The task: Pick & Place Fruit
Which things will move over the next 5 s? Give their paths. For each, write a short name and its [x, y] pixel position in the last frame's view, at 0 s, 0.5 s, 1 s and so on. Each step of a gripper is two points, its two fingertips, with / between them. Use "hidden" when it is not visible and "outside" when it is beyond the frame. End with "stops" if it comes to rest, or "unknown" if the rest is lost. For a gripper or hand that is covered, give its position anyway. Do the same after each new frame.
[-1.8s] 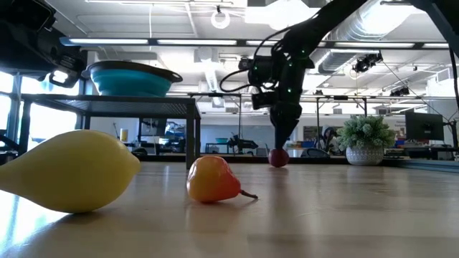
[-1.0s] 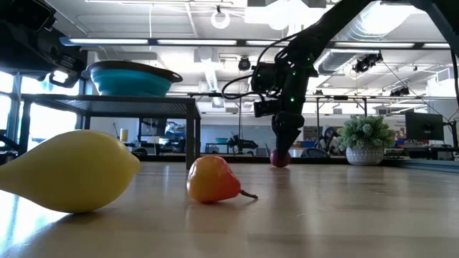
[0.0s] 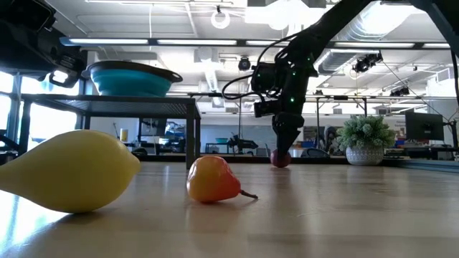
dark red plum: [280, 158] [279, 149] [265, 94] [258, 74] [256, 69] [256, 69] [252, 63] [234, 36] hidden hidden hidden
robot's left gripper: [48, 66]/[48, 66] [48, 66]/[48, 66] [48, 66]/[48, 66] [60, 29]/[60, 29] [71, 6]/[71, 6] [95, 24]/[82, 15] [107, 30]/[74, 1] [127, 22]/outside [136, 6]/outside outside [186, 1]/outside
robot's right gripper: [280, 159]/[280, 158] [280, 152]/[280, 150] [265, 95]/[267, 97] [254, 66]/[257, 69] [253, 65]/[257, 68] [253, 65]/[256, 68] [254, 65]/[256, 68] [233, 33]/[235, 38] outside outside outside

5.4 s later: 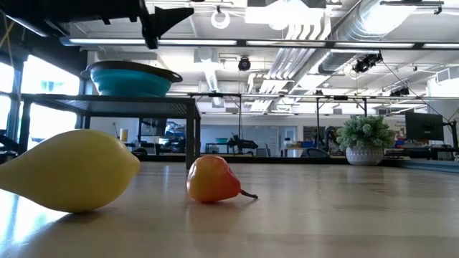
dark red plum: hidden [199, 0] [199, 0] [199, 0] [199, 0] [198, 5] [167, 15] [128, 49] [123, 66] hidden hidden
robot's left gripper: [193, 8]/outside [210, 8]/outside [211, 5]/outside [210, 0]/outside [210, 0]/outside [210, 6]/outside [178, 18]/[181, 3] [131, 51]/[141, 47] [127, 53]/[139, 50] [130, 51]/[141, 46] [143, 40]/[145, 36]
robot's right gripper: outside outside outside outside outside [212, 1]/[211, 4] [228, 15]/[227, 19] [227, 19]/[227, 23] [227, 19]/[227, 23] [227, 19]/[227, 23] [226, 15]/[227, 22]

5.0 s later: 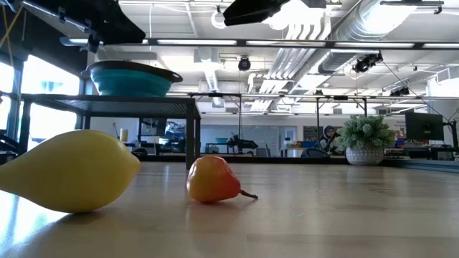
robot's left gripper: [143, 40]/[145, 36] [147, 33]/[147, 28] [144, 25]/[144, 19] outside outside outside outside [87, 67]/[87, 67] [91, 90]/[87, 76] [92, 128]/[80, 105] [95, 163]/[94, 156]
robot's right gripper: [226, 15]/[227, 22] outside/[221, 1] outside outside outside outside outside outside outside outside outside

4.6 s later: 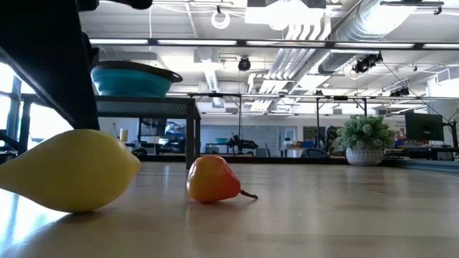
yellow lemon: [72, 171] [72, 171] [72, 171] [72, 171] [71, 171] [69, 171] [69, 171] [83, 104] [109, 17] [119, 0] [115, 12]
robot's left gripper: [97, 134]/[88, 112] [97, 170]/[97, 165] [94, 172]/[100, 165] [93, 188]/[100, 186] [94, 188]/[99, 186] [90, 190]/[92, 189] [88, 190]/[91, 189] [99, 151]/[100, 138] [117, 29]/[121, 4] outside [114, 17]/[126, 16]
robot's right gripper: outside outside outside outside outside outside outside outside outside outside [249, 7]/[251, 20]

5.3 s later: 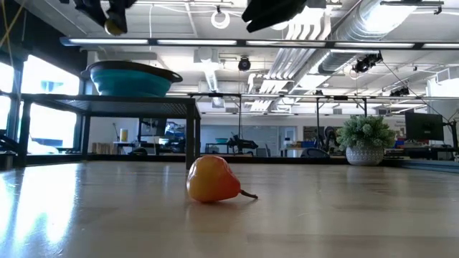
robot's left gripper: [111, 29]/[125, 31] [130, 67]/[143, 69] [127, 73]/[144, 75] [137, 69]/[150, 69] [159, 39]/[161, 39] [163, 14]/[163, 14] outside outside stops
robot's right gripper: [246, 18]/[250, 28] [246, 25]/[251, 34] [249, 28]/[253, 36] [249, 28]/[253, 36] [251, 22]/[250, 34] outside/[255, 10] outside outside/[228, 35] [259, 161]/[237, 161] [246, 189]/[226, 186] [238, 190]/[232, 188]

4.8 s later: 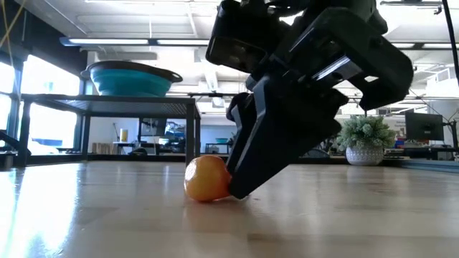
red and yellow pear: [209, 179] [201, 178] [203, 128] hidden hidden hidden hidden hidden hidden hidden hidden
robot's right gripper: [239, 190]/[230, 187] [237, 191]/[237, 191] [234, 141]/[234, 141] [210, 16]/[210, 16] outside outside outside outside outside stops

